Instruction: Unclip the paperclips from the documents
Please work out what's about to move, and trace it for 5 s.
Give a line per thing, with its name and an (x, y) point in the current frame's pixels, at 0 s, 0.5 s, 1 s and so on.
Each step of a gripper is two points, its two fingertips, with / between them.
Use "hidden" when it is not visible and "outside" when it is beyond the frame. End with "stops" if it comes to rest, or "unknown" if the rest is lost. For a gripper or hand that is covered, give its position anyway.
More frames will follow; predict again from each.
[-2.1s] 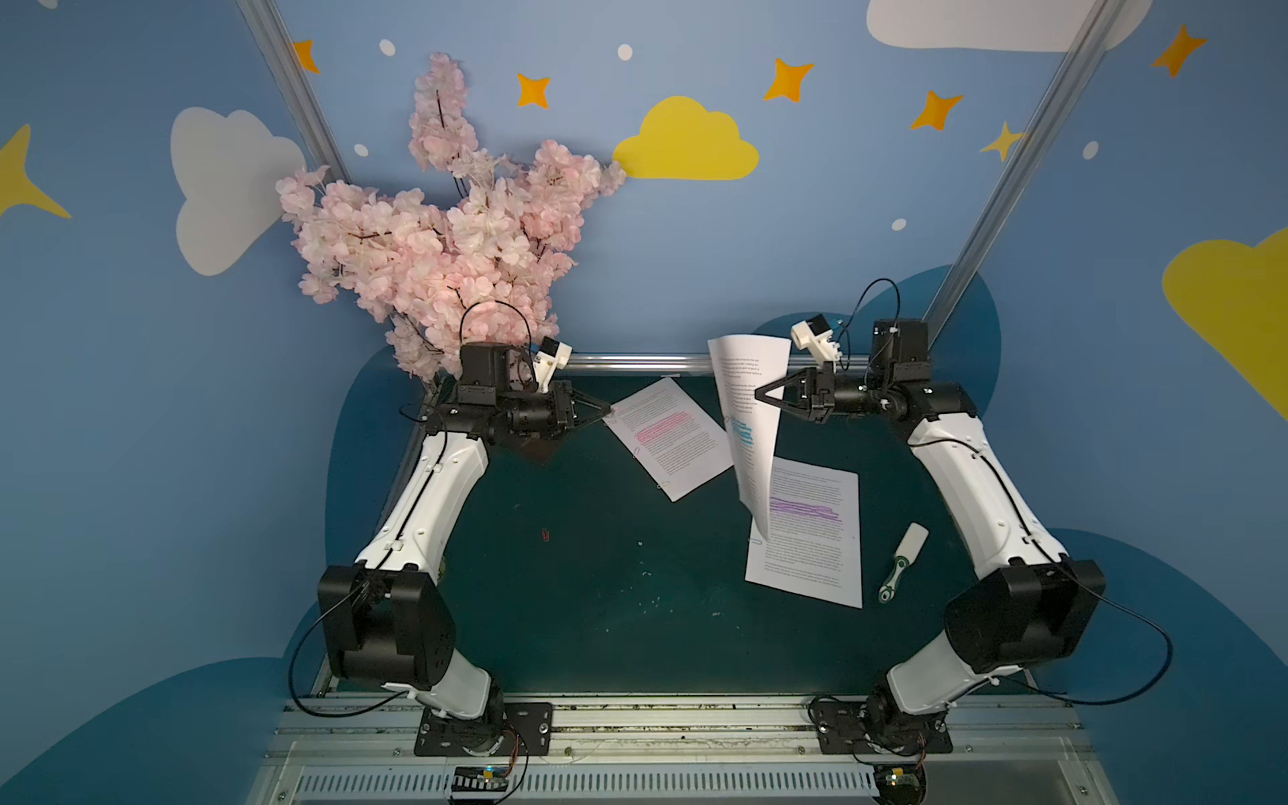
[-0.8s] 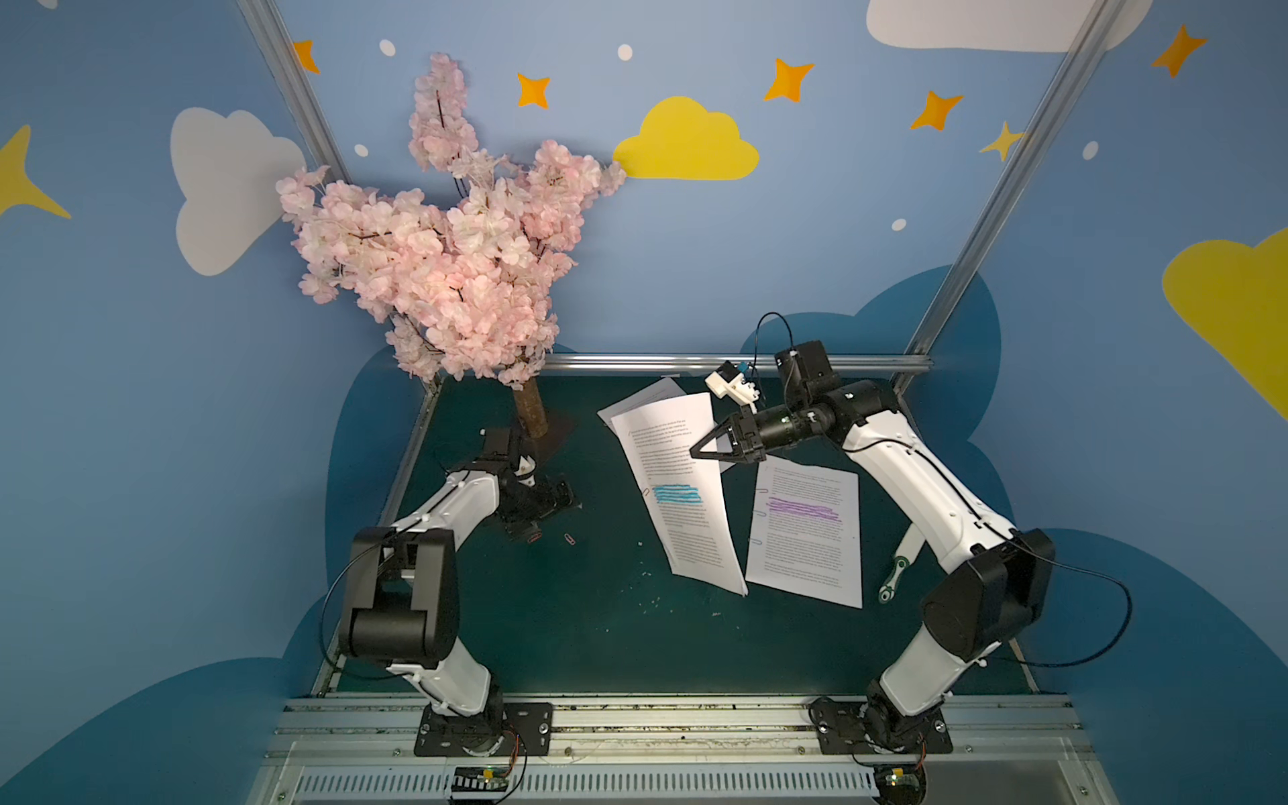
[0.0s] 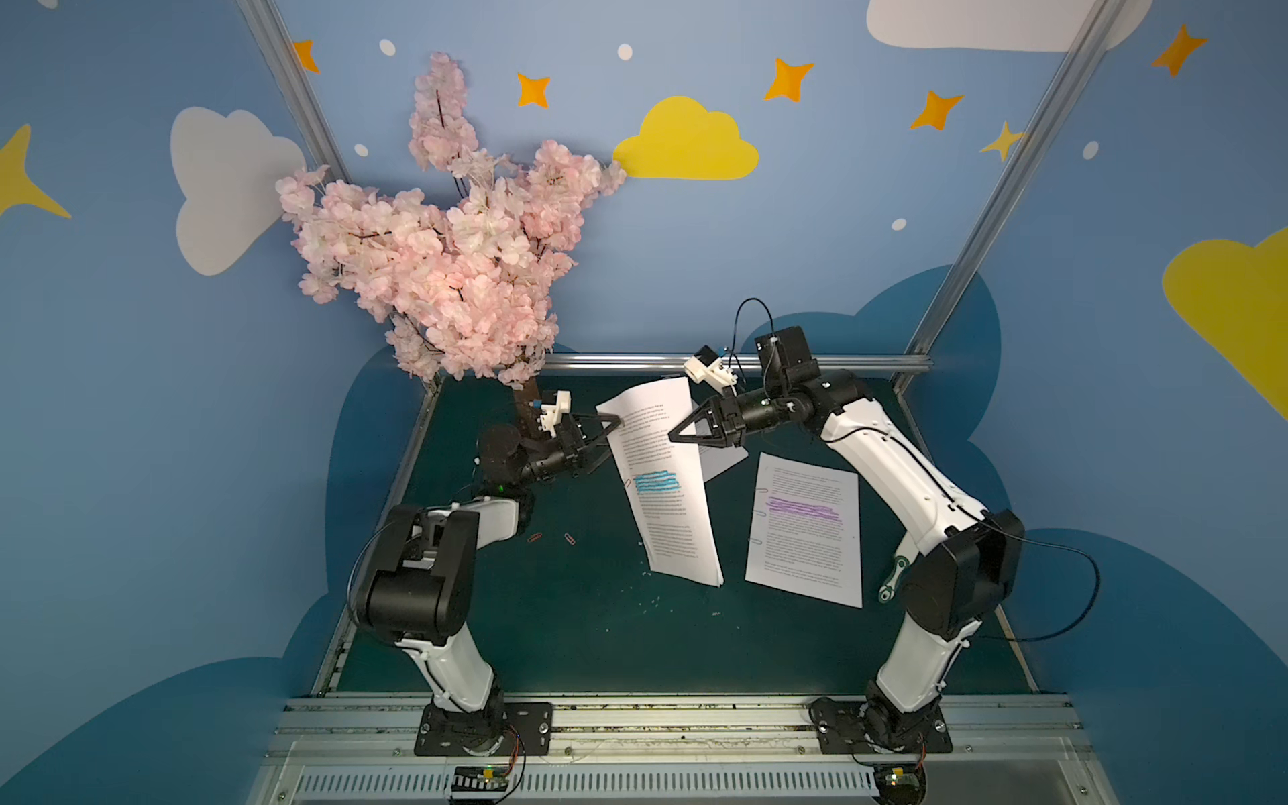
blue-highlighted document: (662, 479) (660, 449) (658, 431) (657, 430) (665, 428) (672, 428) (672, 432) stops
pink paperclip: (628, 483) (624, 455) (610, 437) hidden (610, 425) (615, 426) (617, 430) stops
left gripper: (622, 419)/(612, 447) (628, 409)/(626, 417) (634, 416)/(632, 422) (636, 423)/(636, 429) (633, 424)/(633, 429) (632, 423)/(632, 427) (630, 426)/(630, 430) (628, 430)/(628, 434) stops
right gripper: (668, 433)/(668, 439) (674, 405)/(674, 411) (691, 382)/(691, 388) (696, 382)/(696, 388) (705, 381)/(705, 387) (708, 384)/(708, 390) (707, 388)/(707, 394) (703, 388)/(703, 394) (702, 388)/(702, 394) (708, 391)/(708, 397) (713, 392)/(713, 398)

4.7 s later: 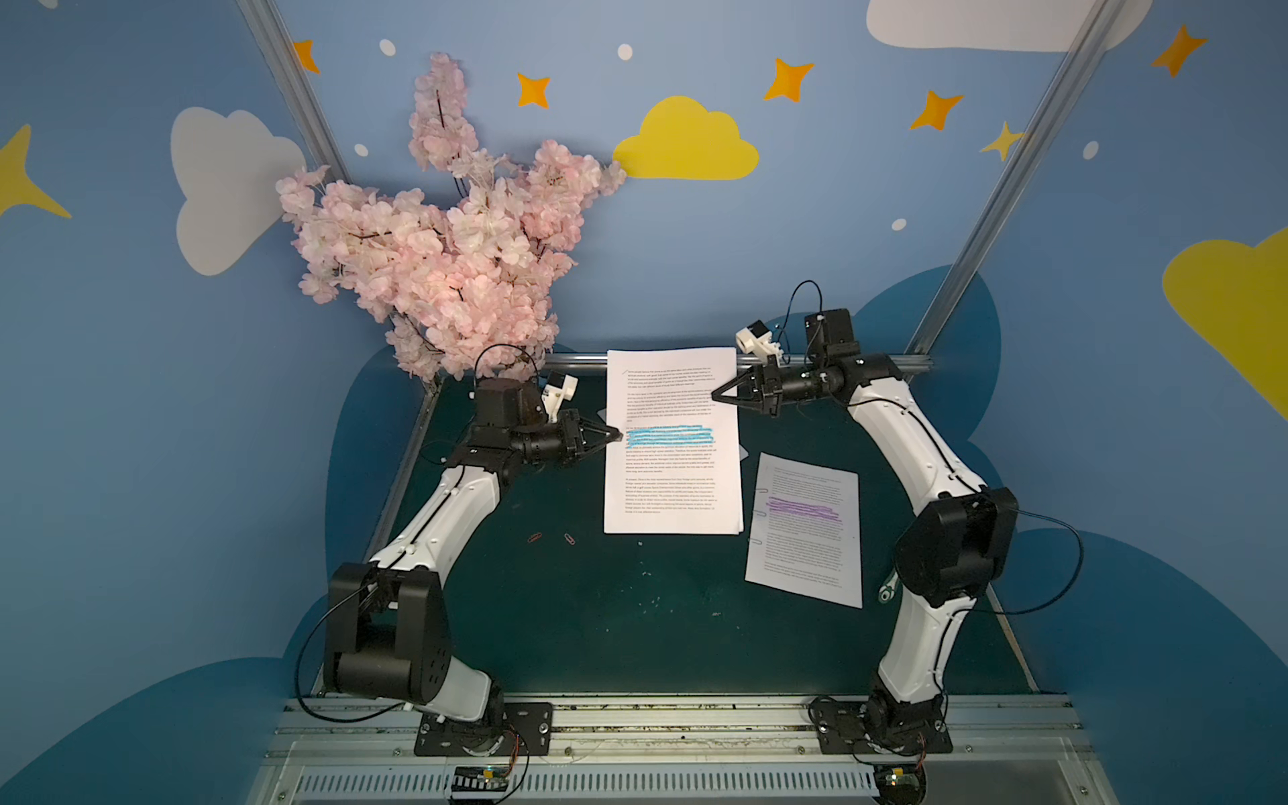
blue-highlighted document: (672, 441) (676, 441) (676, 441) (680, 439) (724, 419) (708, 424) (715, 435) (710, 471) (692, 517) (689, 556) (684, 561)
pink paperclip: (614, 437) (614, 437) (616, 439) (620, 439) (615, 466) (614, 485) stops
left gripper: (622, 433)/(622, 437) (622, 433)/(622, 437) (624, 435)/(624, 439) (626, 437)/(626, 441) (616, 451)/(616, 457) (611, 459)/(610, 465) (600, 473)/(598, 479) stops
right gripper: (710, 392)/(710, 398) (714, 392)/(714, 398) (714, 391)/(714, 397) (718, 389)/(718, 395) (743, 371)/(743, 377) (726, 378)/(726, 384) (732, 391)/(732, 397) (727, 422)/(728, 428) (704, 462)/(706, 467) (712, 506)/(718, 512) (713, 507)/(743, 523)

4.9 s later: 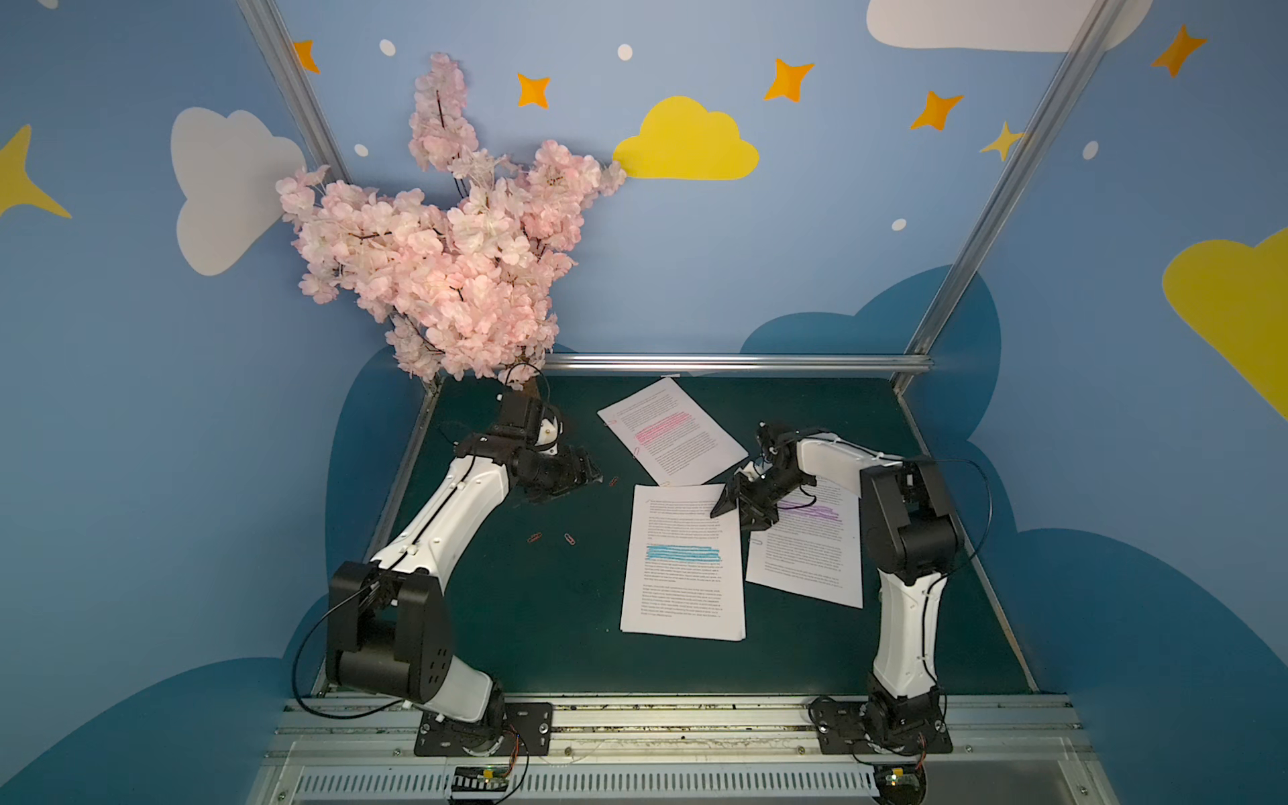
pink paperclip: (614, 481) (614, 481) (614, 481) (614, 481) (612, 482) (610, 483) (598, 494) (570, 522) hidden hidden hidden
left gripper: (602, 475)/(600, 481) (611, 477)/(606, 481) (616, 479)/(610, 481) (615, 479)/(609, 481) (614, 480)/(608, 482) (612, 481)/(606, 483) (600, 493)/(594, 495) (576, 517)/(557, 519) (596, 496)/(566, 504) (651, 443)/(612, 463) (666, 427)/(624, 453)
right gripper: (710, 513)/(741, 529) (728, 467)/(758, 481) (737, 440)/(768, 454) (734, 444)/(766, 458) (731, 453)/(762, 466) (727, 461)/(758, 473) (727, 466)/(757, 478) (727, 461)/(757, 474) (727, 450)/(757, 464) (727, 439)/(757, 453) (713, 437)/(743, 451)

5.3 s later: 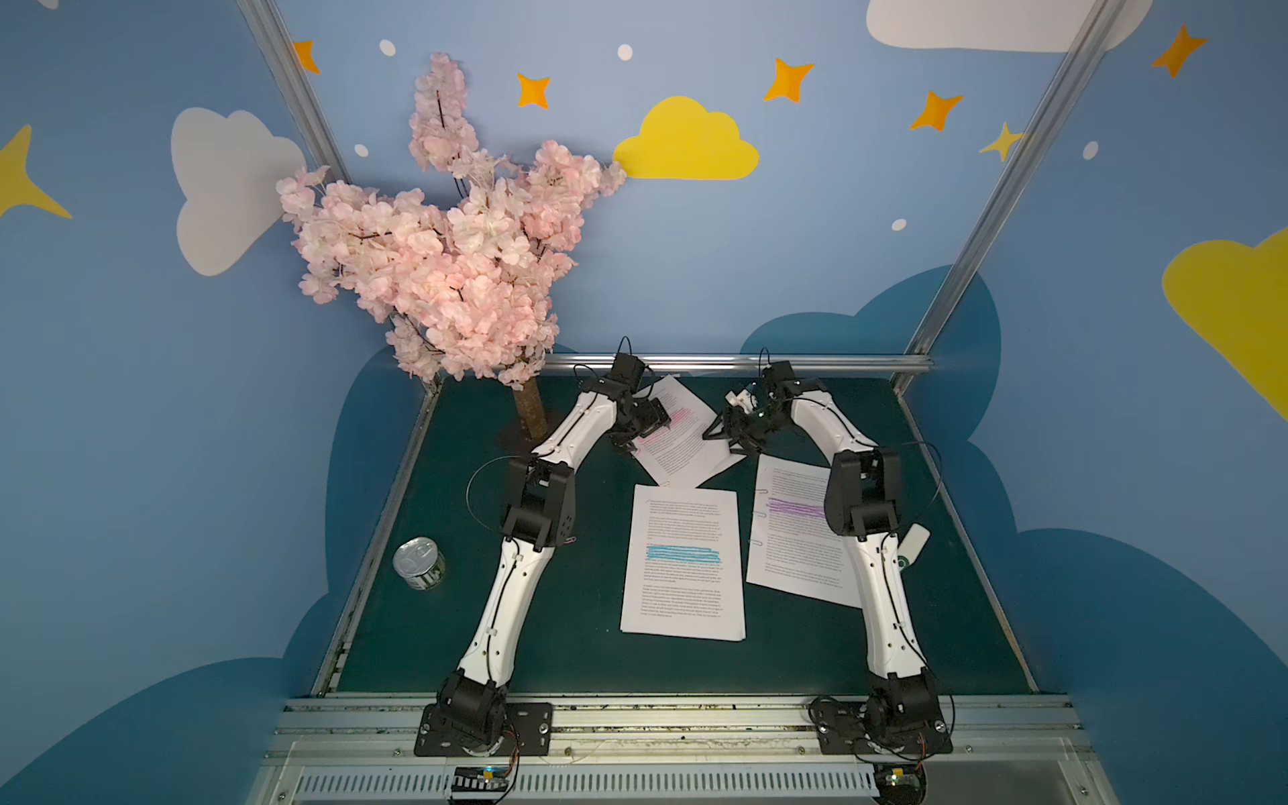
pink-highlighted document: (674, 435) (674, 431) (673, 432) (674, 434) (674, 435) (679, 429) (683, 424) (684, 423) (685, 421) (684, 419) (676, 394)
left gripper: (668, 423)/(626, 451) (667, 421)/(624, 449) (665, 421)/(624, 449) (664, 421)/(624, 449) (664, 421)/(624, 449) (648, 424)/(611, 456) (639, 427)/(607, 460) (645, 429)/(619, 457) (652, 430)/(631, 454) (653, 419)/(645, 430) (667, 367)/(664, 374)
right gripper: (702, 437)/(732, 451) (701, 417)/(726, 439) (697, 427)/(716, 448) (706, 436)/(731, 456) (712, 443)/(733, 455) (712, 429)/(731, 440) (712, 415)/(731, 429) (711, 411)/(731, 429) (711, 407)/(732, 429) (733, 406)/(747, 431) (729, 395)/(737, 423)

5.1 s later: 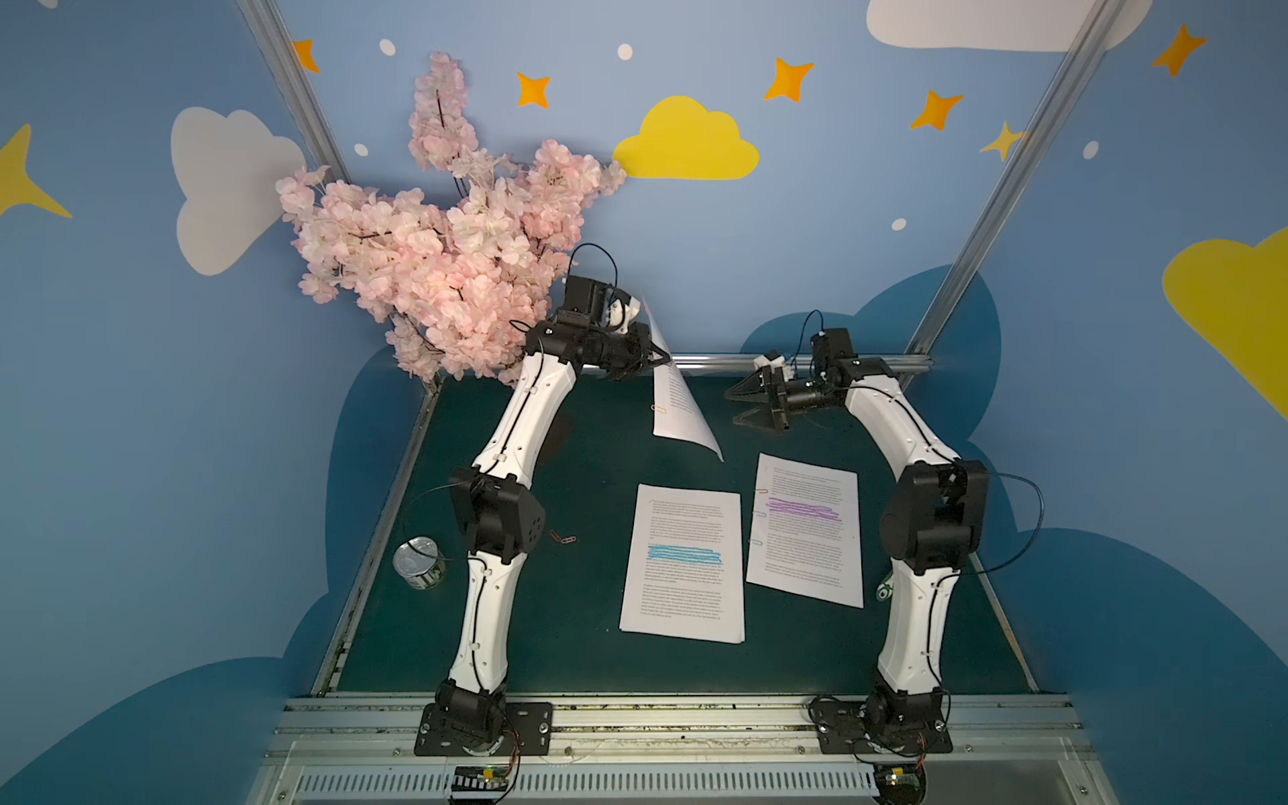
pink-highlighted document: (674, 388) (656, 487) (641, 504) (627, 522) (622, 527) (613, 526) (610, 527) (610, 527) (610, 524) (603, 492) (600, 480)
left gripper: (670, 356)/(668, 362) (664, 374)/(662, 380) (636, 416)/(619, 422) (607, 457)/(576, 463) (602, 469)/(566, 477) (620, 474)/(578, 489) (629, 477)/(587, 497) (632, 483)/(591, 501) (598, 440)/(562, 458) (587, 450)/(549, 479) (588, 439)/(552, 480)
right gripper: (724, 392)/(732, 421) (714, 368)/(712, 396) (695, 433)/(707, 459) (675, 498)/(702, 522) (658, 529)/(690, 549) (637, 517)/(665, 542) (632, 517)/(658, 534) (639, 521)/(647, 526) (634, 502)/(638, 506) (634, 465)/(637, 469) (632, 449)/(634, 454)

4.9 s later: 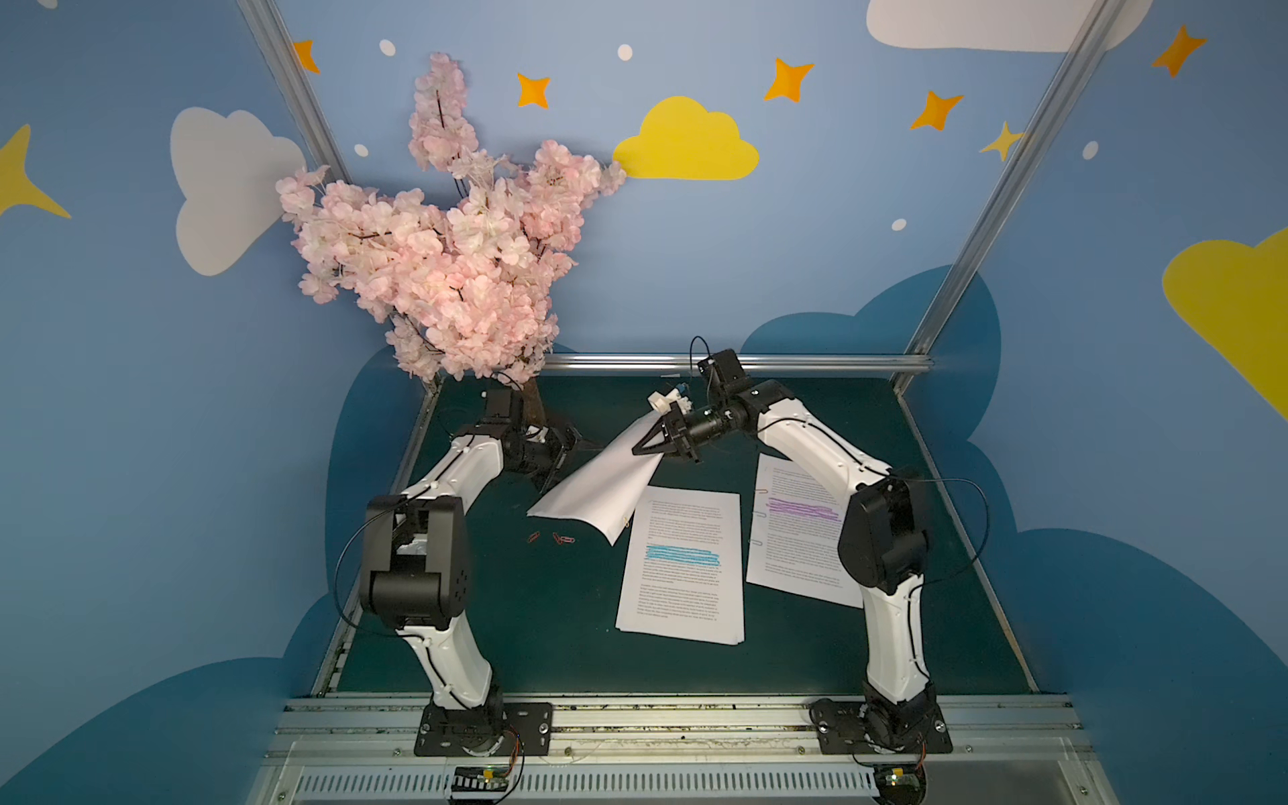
pink-highlighted document: (600, 481) (600, 477) (611, 474) (620, 473) (624, 475) (622, 455) (636, 480) (641, 491) (640, 488) (648, 490) (660, 503)
left gripper: (586, 445)/(547, 485) (600, 415)/(571, 459) (603, 410)/(587, 443) (608, 407)/(600, 433) (610, 423)/(608, 427) (630, 423)/(628, 428) (652, 435)/(650, 441) (663, 445)/(661, 451) (671, 449)/(669, 455) (679, 448)/(674, 458) (690, 432)/(672, 464)
right gripper: (632, 449)/(634, 453) (630, 451)/(632, 457) (644, 452)/(646, 457) (654, 455)/(656, 459) (656, 459)/(658, 463) (698, 447)/(713, 472) (688, 423)/(712, 457) (679, 411)/(698, 446) (680, 411)/(692, 446) (678, 425)/(687, 446) (697, 436)/(702, 445)

